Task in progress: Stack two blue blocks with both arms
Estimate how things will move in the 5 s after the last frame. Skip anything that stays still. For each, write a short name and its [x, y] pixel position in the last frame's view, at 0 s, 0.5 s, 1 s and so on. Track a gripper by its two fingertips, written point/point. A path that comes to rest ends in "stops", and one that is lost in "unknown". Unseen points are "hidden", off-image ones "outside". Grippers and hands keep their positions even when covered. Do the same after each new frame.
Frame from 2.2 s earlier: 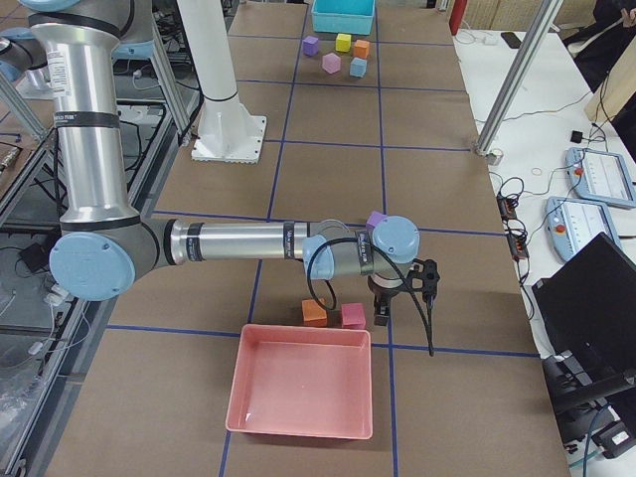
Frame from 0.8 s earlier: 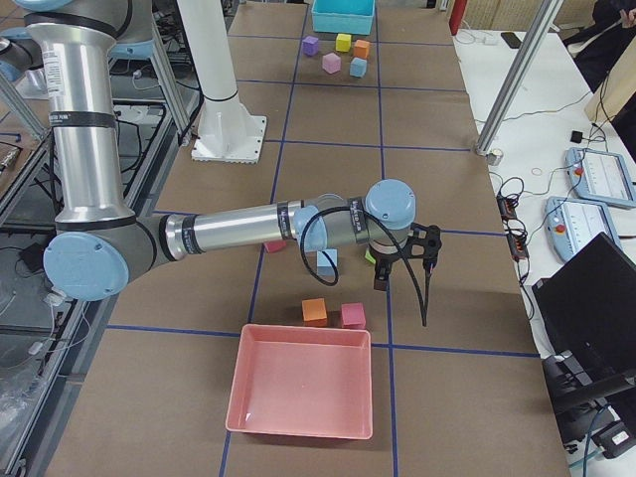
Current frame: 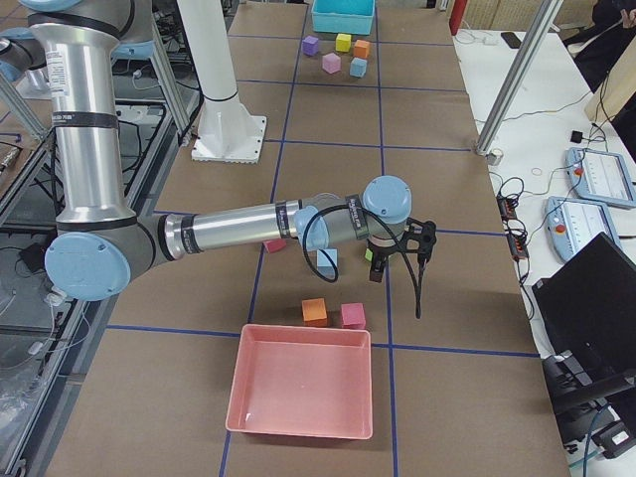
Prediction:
robot's right gripper: [385, 240]/[378, 273] [381, 238]/[372, 270] [371, 250]/[366, 281] [369, 235]/[370, 264] [364, 230]/[366, 257] [343, 242]/[345, 269] [338, 240]/[341, 266] [334, 239]/[336, 264] [329, 248]/[331, 273] [327, 247]/[329, 271] [326, 257]/[329, 281]

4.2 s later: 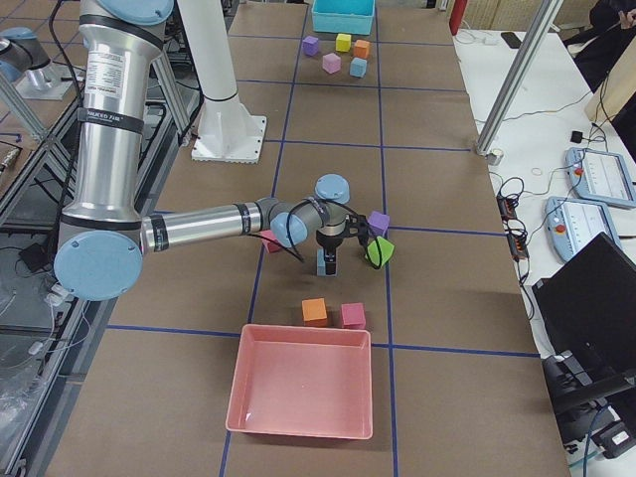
light blue block: [327, 261] [327, 264] [327, 266] [329, 262] [334, 240] [339, 213] [340, 178] [342, 150] [342, 140] [343, 131] [342, 133]
robot's right gripper: [327, 249]/[329, 273] [326, 249]/[328, 273] [326, 260]/[329, 284] [328, 261]/[329, 277] [329, 242]/[330, 259] [347, 203]/[348, 218] [347, 164]/[348, 177] [342, 145]/[342, 157] [340, 134]/[340, 146] stops

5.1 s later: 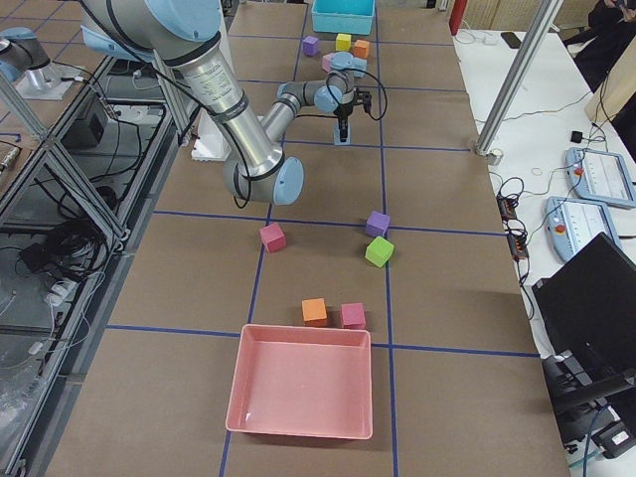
robot's left gripper: outside outside outside outside outside outside outside outside/[377, 0] [382, 12]/[382, 20] [381, 32]/[377, 41] [376, 45]/[368, 54]
robot's right gripper: [342, 132]/[343, 142] [344, 134]/[344, 144] [344, 133]/[344, 143] [343, 134]/[343, 144] [343, 135]/[343, 145] [344, 131]/[343, 146] [351, 127]/[351, 143] [383, 134]/[386, 152] [405, 152]/[412, 173] [421, 173]/[429, 198] [414, 197]/[424, 224]

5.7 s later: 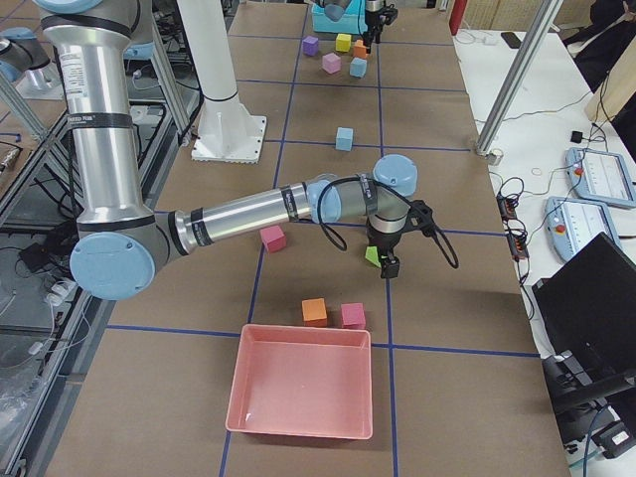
robot's left gripper: [372, 48]/[363, 57] [367, 53]/[359, 62] [360, 56]/[352, 65] [358, 57]/[352, 66] [356, 60]/[350, 69] [355, 63]/[349, 71] [357, 67]/[351, 75] [357, 68]/[351, 76] stops
robot's right gripper: [373, 247]/[384, 276] [358, 266]/[369, 296] stops

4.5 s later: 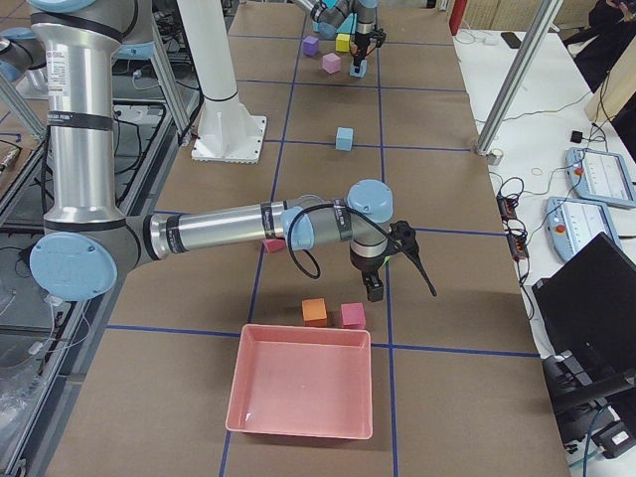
light blue block: [358, 68] [359, 67] [360, 67] [355, 81] [352, 94] [359, 106] [352, 114] [348, 119] [345, 122] stops
robot's left gripper: [356, 71]/[352, 77] [355, 71]/[351, 76] [357, 71]/[355, 75] [347, 85]/[347, 90] [349, 98]/[350, 104] [356, 109]/[356, 116] [350, 117]/[348, 124] [342, 122]/[341, 130] [342, 124]/[341, 132] stops

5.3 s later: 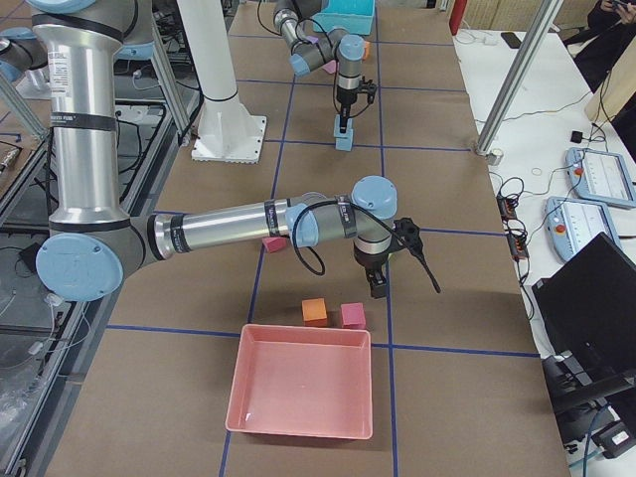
robot's left gripper: [340, 128]/[339, 136] [342, 128]/[340, 136] [343, 127]/[341, 135] [343, 125]/[341, 136] [344, 117]/[341, 130] [353, 84]/[348, 95] [365, 54]/[361, 65] [377, 24]/[373, 33] [384, 5]/[381, 14] outside/[386, 7] outside
robot's right gripper: [364, 263]/[375, 294] [364, 263]/[375, 293] [365, 263]/[375, 293] [366, 262]/[377, 292] [366, 262]/[377, 292] [366, 262]/[377, 292] [371, 259]/[382, 289] [372, 258]/[382, 288] [374, 260]/[384, 290] [378, 259]/[388, 290] [380, 258]/[391, 288]

